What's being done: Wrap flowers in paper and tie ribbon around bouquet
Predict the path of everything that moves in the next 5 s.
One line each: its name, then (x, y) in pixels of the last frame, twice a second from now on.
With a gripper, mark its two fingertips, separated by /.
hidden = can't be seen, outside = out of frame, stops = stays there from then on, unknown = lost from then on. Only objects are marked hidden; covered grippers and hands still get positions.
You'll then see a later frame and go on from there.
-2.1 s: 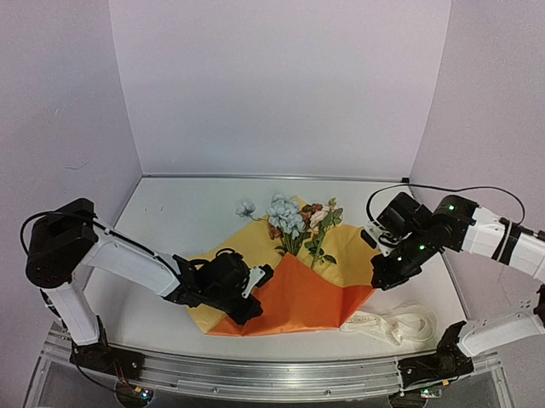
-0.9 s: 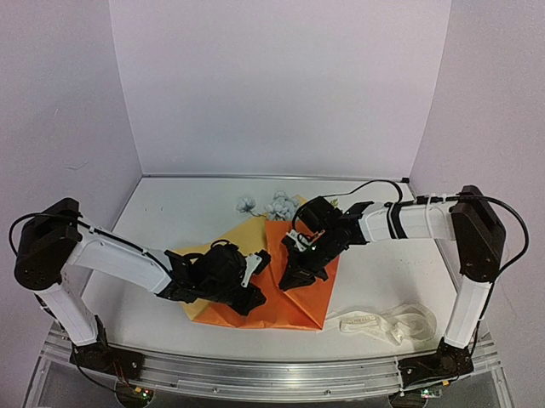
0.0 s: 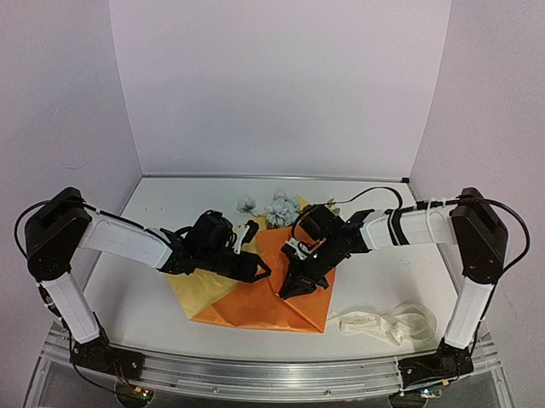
orange and yellow wrapping paper: (261, 276) (260, 276) (257, 274) (255, 272) (253, 269) (251, 270) (249, 270) stops
left gripper: (272, 270)/(270, 274) (273, 263)/(272, 267) (269, 259)/(267, 262) (264, 254)/(263, 258) (260, 250)/(259, 253) (255, 259)/(254, 262) (253, 265)/(251, 269) (254, 266)/(252, 270) (255, 266)/(253, 269) (256, 263)/(254, 266) (257, 260)/(255, 263)
right gripper: (279, 294)/(283, 298) (279, 293)/(283, 298) (291, 296)/(295, 300) (303, 298)/(307, 302) (313, 300)/(318, 303) (301, 287)/(307, 292) (302, 273)/(307, 278) (310, 257)/(314, 262) (318, 239)/(322, 244) (325, 221)/(329, 228) (320, 224)/(324, 231)

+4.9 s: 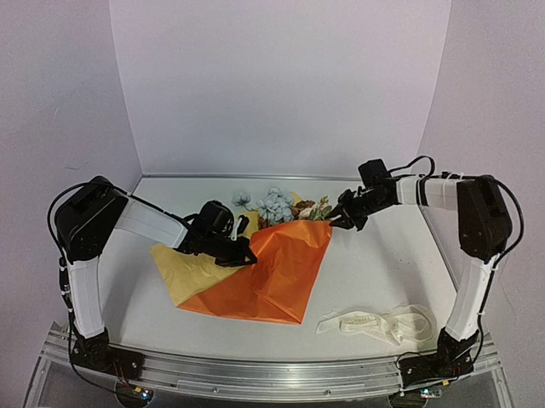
orange and yellow wrapping paper: (247, 266) (247, 266) (247, 267) (247, 267) (247, 266) (246, 266) (246, 265) (248, 264) (250, 263) (255, 263) (263, 263)
left gripper: (257, 259)/(255, 263) (254, 261)/(253, 264) (252, 262)/(250, 265) (229, 265)/(227, 268) (205, 269)/(203, 273) (195, 272)/(193, 277) (186, 275)/(183, 281) (182, 274)/(180, 280) (180, 272)/(178, 276) (194, 264)/(193, 268) (217, 254)/(215, 258)
right gripper: (325, 218)/(330, 224) (298, 250)/(302, 256) (271, 283)/(275, 288) (257, 297)/(261, 302) (256, 296)/(260, 300) (254, 295)/(258, 299) (253, 294)/(257, 299) (246, 294)/(250, 299) (237, 295)/(240, 299) (237, 297)/(240, 301) (240, 299)/(244, 303)

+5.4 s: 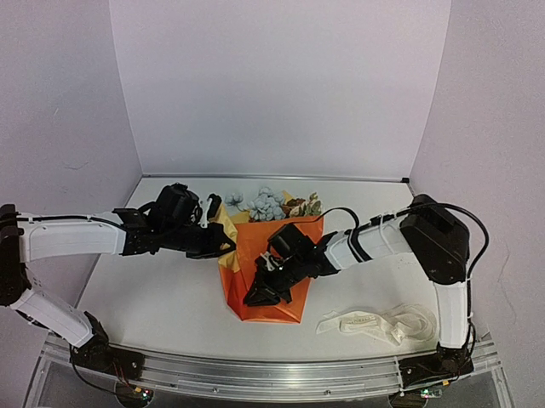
left gripper: (236, 245)/(234, 249) (256, 252)/(254, 256) (275, 259)/(273, 264) (293, 265)/(290, 269) (305, 266)/(303, 270) (303, 265)/(301, 270) (296, 261)/(294, 265) (267, 268)/(265, 273) (258, 280)/(257, 284) (262, 286)/(259, 290) (263, 289)/(261, 292)
right gripper: (244, 301)/(248, 305) (264, 285)/(272, 291) (285, 269)/(297, 277) (299, 246)/(314, 256) (302, 241)/(318, 253) (293, 232)/(309, 244) (291, 236)/(303, 241) (303, 249)/(309, 251) (306, 251)/(313, 254) (296, 259)/(302, 262) (275, 281)/(279, 284)

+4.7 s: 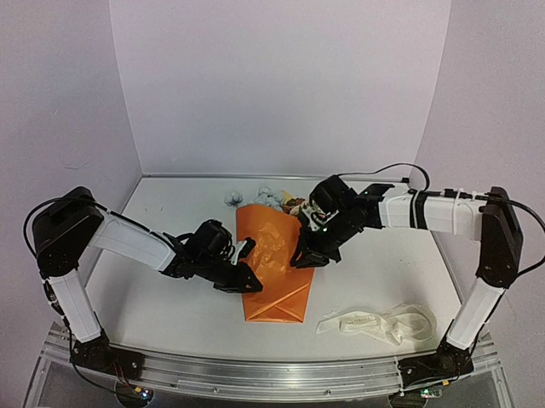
left gripper: (263, 287)/(261, 291) (263, 290)/(261, 293) (261, 291)/(258, 294) (257, 279)/(254, 283) (253, 255)/(248, 260) (245, 239)/(240, 244) (234, 221)/(229, 226) (237, 237)/(232, 242) (262, 302)/(259, 306) (266, 308)/(263, 311) (267, 309)/(264, 313)
right gripper: (290, 263)/(295, 267) (267, 290)/(271, 293) (270, 297)/(274, 301) (271, 301)/(275, 304) (272, 302)/(276, 305) (273, 301)/(277, 305) (275, 301)/(280, 304) (277, 297)/(281, 301) (281, 306)/(286, 309) (287, 315)/(291, 318) (279, 298)/(284, 302)

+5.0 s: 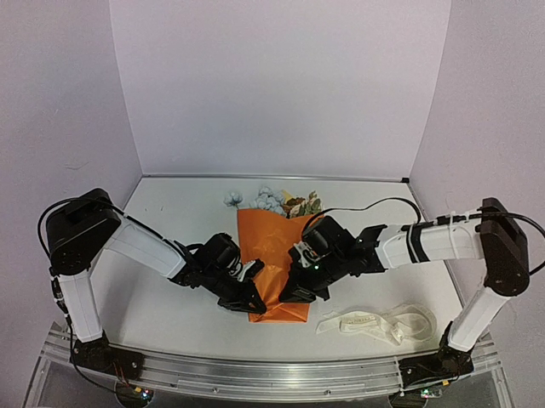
left gripper: (267, 309)/(264, 313) (267, 309)/(264, 313) (267, 309)/(264, 313) (267, 309)/(264, 313) (267, 308)/(264, 311) (260, 280)/(257, 284) (252, 246)/(248, 251) (242, 224)/(238, 230) (233, 207)/(228, 214) (233, 225)/(227, 231) (245, 261)/(240, 266)
right gripper: (279, 298)/(284, 302) (283, 307)/(287, 310) (279, 302)/(283, 305) (279, 299)/(283, 303) (282, 301)/(286, 305) (282, 301)/(286, 305) (281, 301)/(285, 304) (280, 295)/(285, 299) (280, 287)/(285, 291) (296, 290)/(307, 295) (337, 307)/(349, 312)

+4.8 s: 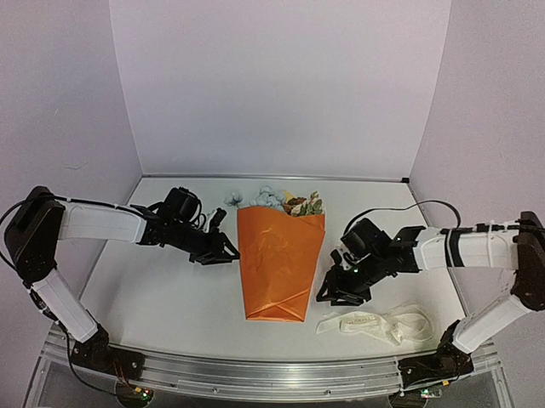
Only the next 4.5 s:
cream ribbon: (387, 325) (387, 325) (387, 325) (383, 325) (367, 320) (356, 318) (344, 314) (320, 305) (317, 301) (314, 297)
left gripper: (240, 256)/(233, 261) (250, 268)/(248, 272) (252, 265)/(249, 268) (260, 265)/(258, 269) (291, 272)/(289, 276) (301, 283)/(299, 287) (285, 263)/(282, 267) (210, 229)/(208, 232) (184, 225)/(182, 228) (158, 221)/(157, 224)
right gripper: (316, 298)/(331, 304) (361, 317)/(369, 321) (376, 322)/(382, 327) (369, 319)/(372, 322) (338, 291)/(341, 295) (311, 283)/(314, 286) (312, 284)/(316, 289) (377, 309)/(385, 314) (395, 297)/(401, 304) (414, 286)/(417, 293)

